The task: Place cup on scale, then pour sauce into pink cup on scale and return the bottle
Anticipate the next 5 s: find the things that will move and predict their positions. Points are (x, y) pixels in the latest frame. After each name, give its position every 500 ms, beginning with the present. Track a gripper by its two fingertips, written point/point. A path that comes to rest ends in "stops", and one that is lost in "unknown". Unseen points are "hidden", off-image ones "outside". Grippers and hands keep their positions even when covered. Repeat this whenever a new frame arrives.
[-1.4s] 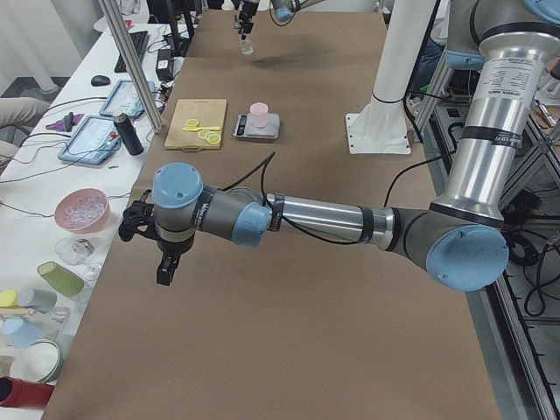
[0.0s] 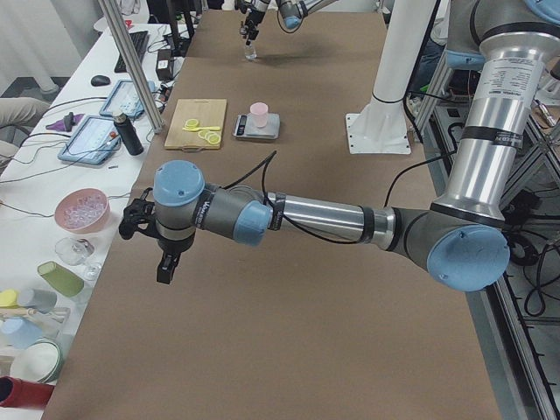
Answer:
robot's right gripper: (247, 45)/(244, 39) (246, 47)/(243, 41) (246, 48)/(243, 42) (246, 48)/(243, 42) (247, 48)/(243, 40) (248, 48)/(243, 39) (254, 46)/(249, 38) (264, 41)/(259, 33) (272, 25)/(268, 19) (265, 10)/(263, 4) outside

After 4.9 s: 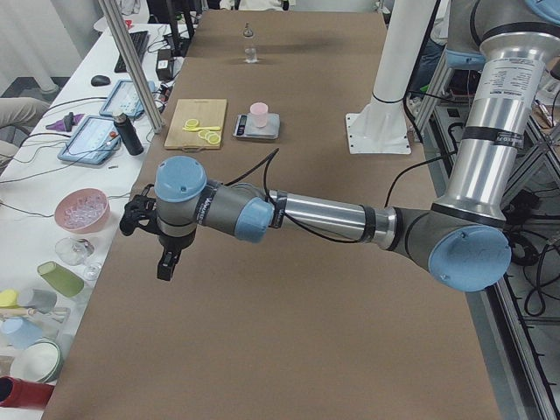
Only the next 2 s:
robot's left gripper: (168, 275)/(181, 244) (168, 278)/(181, 246) (196, 293)/(205, 259) (218, 314)/(226, 278) (220, 315)/(229, 278)

